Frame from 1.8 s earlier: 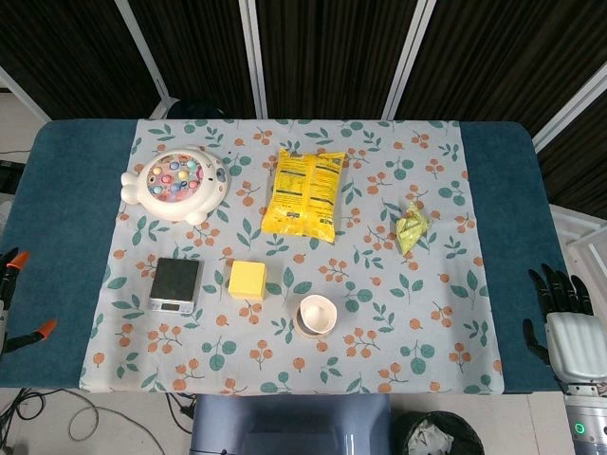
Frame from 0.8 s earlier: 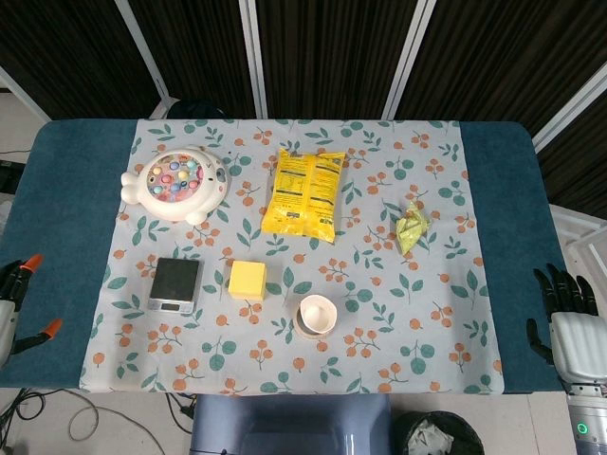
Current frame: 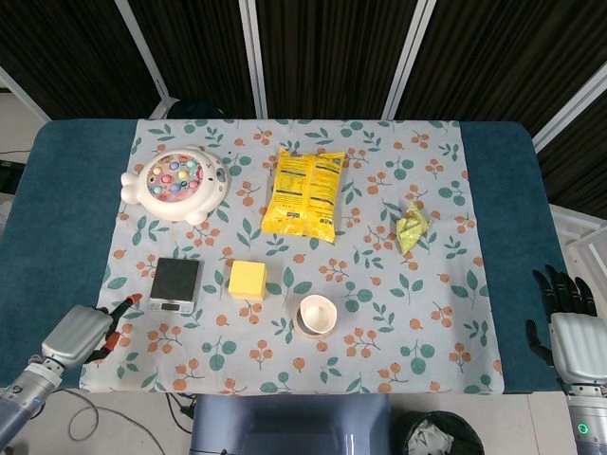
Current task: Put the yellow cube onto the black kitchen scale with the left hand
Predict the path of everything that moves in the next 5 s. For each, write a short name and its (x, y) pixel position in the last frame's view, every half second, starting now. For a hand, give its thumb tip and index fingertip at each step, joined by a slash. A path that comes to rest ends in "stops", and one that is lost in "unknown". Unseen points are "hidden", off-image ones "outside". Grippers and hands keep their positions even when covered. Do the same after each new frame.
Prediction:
left robot hand: (118, 335)/(139, 297) (127, 340)/(148, 304) (128, 341)/(150, 308) (128, 340)/(149, 306) (128, 338)/(148, 305) (130, 337)/(150, 304) (132, 337)/(152, 304) (134, 337)/(155, 303) (135, 337)/(156, 303) (133, 337)/(155, 303) (132, 334)/(152, 298)

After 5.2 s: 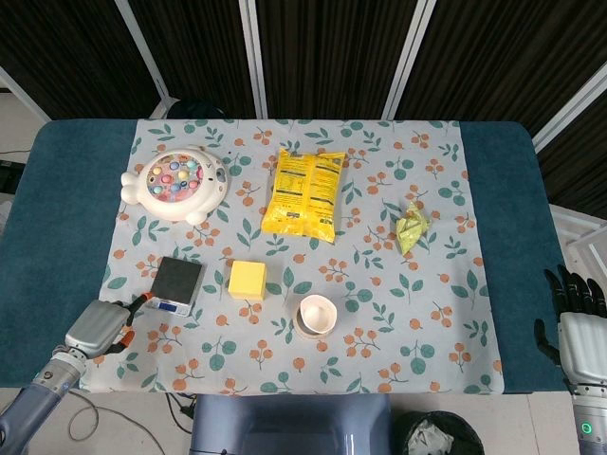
yellow cube: (248, 281) (248, 281) (248, 281) (248, 281) (247, 276) (212, 268) (176, 272) (177, 276) (173, 276) stops
left robot hand: (132, 333)/(151, 295) (164, 317)/(184, 255) (207, 305)/(228, 246) (230, 299)/(252, 253) (234, 292)/(254, 253) (199, 284)/(217, 246) (161, 290)/(179, 249) (163, 293)/(181, 253) (158, 292)/(174, 253) (156, 292)/(172, 252) (152, 297)/(171, 247)

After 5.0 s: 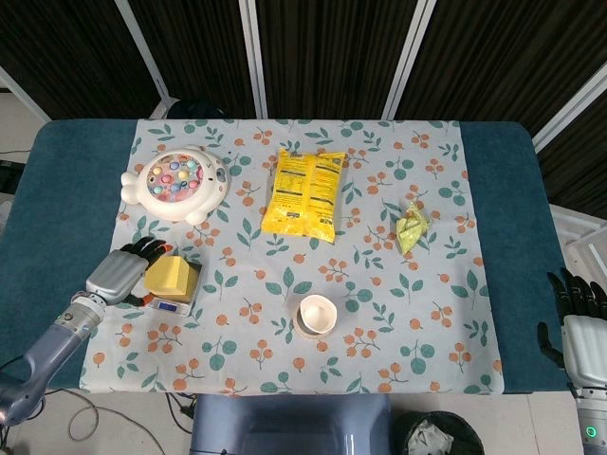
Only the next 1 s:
left robot hand: (152, 297)/(171, 247) (130, 278)/(135, 220) (76, 300)/(70, 241)

